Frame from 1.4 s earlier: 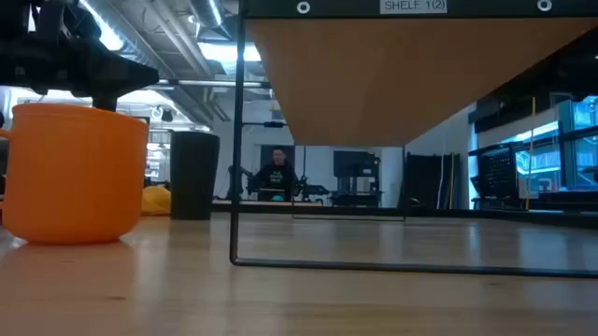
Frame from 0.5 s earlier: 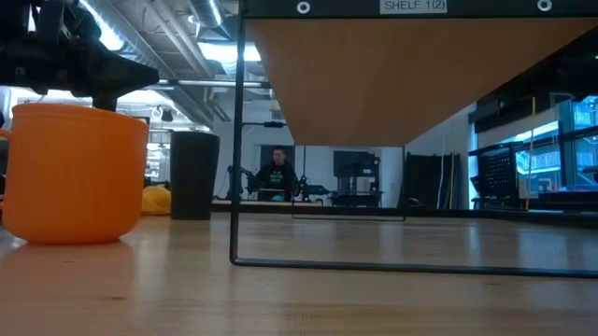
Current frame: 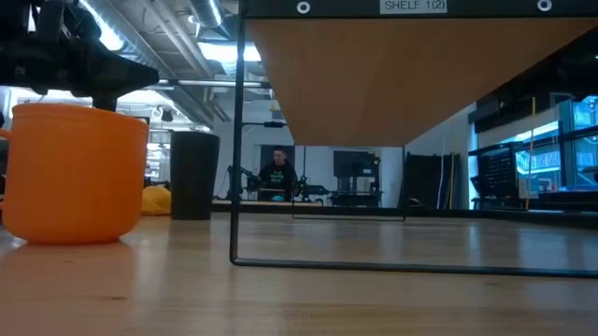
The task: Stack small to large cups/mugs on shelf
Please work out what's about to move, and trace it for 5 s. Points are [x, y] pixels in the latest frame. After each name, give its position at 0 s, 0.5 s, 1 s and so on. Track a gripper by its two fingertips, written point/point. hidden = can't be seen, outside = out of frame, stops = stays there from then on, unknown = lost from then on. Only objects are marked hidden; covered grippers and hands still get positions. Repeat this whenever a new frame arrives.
robot's right gripper: [459, 63]/[454, 73] [459, 63]/[454, 73] [459, 63]/[454, 73] [459, 63]/[454, 73] [459, 63]/[454, 73] [468, 23]/[461, 37] outside outside outside outside outside

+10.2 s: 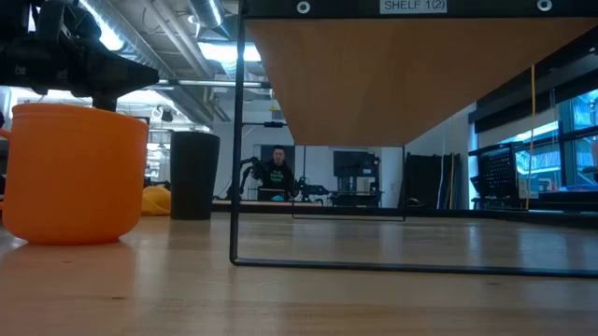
robot's right gripper: outside outside [554, 2]/[555, 4] [427, 1]/[427, 3] [380, 39]/[380, 41] [376, 43]/[377, 48] [360, 40]/[361, 49] [346, 17]/[349, 25] [323, 21]/[323, 22] [319, 67]/[319, 67] [327, 65]/[327, 66]

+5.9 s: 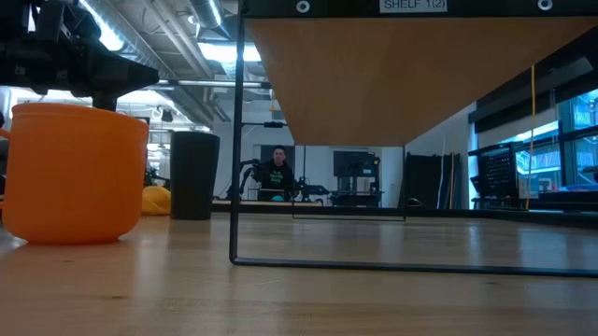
robot's left gripper: [158, 77]/[158, 75] [158, 78]/[158, 75] [158, 77]/[158, 75] [159, 77]/[158, 75] [152, 37]/[152, 33] [147, 17]/[147, 13] [114, 64]/[114, 58] [101, 84]/[101, 72] [98, 120]/[100, 108] [111, 91]/[111, 80] [81, 114]/[80, 105]
robot's right gripper: [316, 46]/[316, 46] [290, 38]/[290, 38] outside outside outside outside outside outside outside stops

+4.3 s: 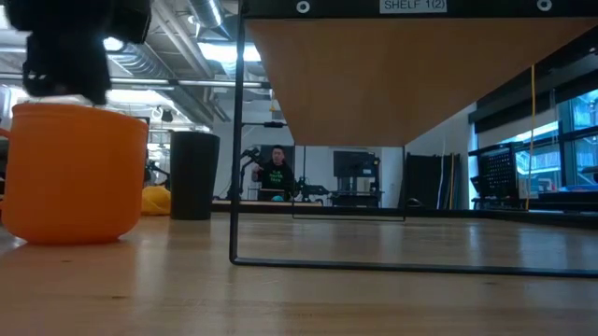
orange mug: [71, 174] [71, 174] [71, 174] [78, 167] [85, 161] [108, 134] [192, 37] [245, 0] hidden hidden hidden
robot's left gripper: [106, 103]/[109, 90] [81, 112]/[78, 104] [60, 109]/[67, 99] [33, 127]/[48, 119] [40, 155]/[53, 149] [88, 144]/[89, 144] [187, 41]/[187, 40] [259, 8]/[259, 8] outside outside [326, 1]/outside
robot's right gripper: outside outside outside outside outside outside [397, 4]/[404, 6] [415, 10]/[423, 13] [409, 25]/[417, 29] stops

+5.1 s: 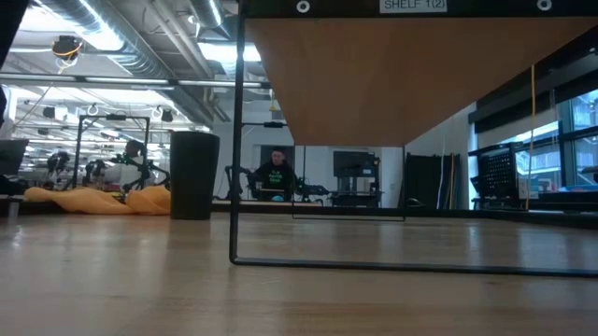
robot's left gripper: [327, 3]/[327, 2] [337, 1]/outside outside [347, 1]/outside outside [236, 17]/[241, 14] [219, 95]/[221, 94] [198, 119]/[198, 118] [199, 124]/[198, 124] [200, 125]/[199, 124] [197, 132]/[196, 130]
robot's right gripper: [408, 23]/[418, 26] [408, 23]/[418, 26] [405, 35]/[415, 38] [406, 29]/[415, 33] stops

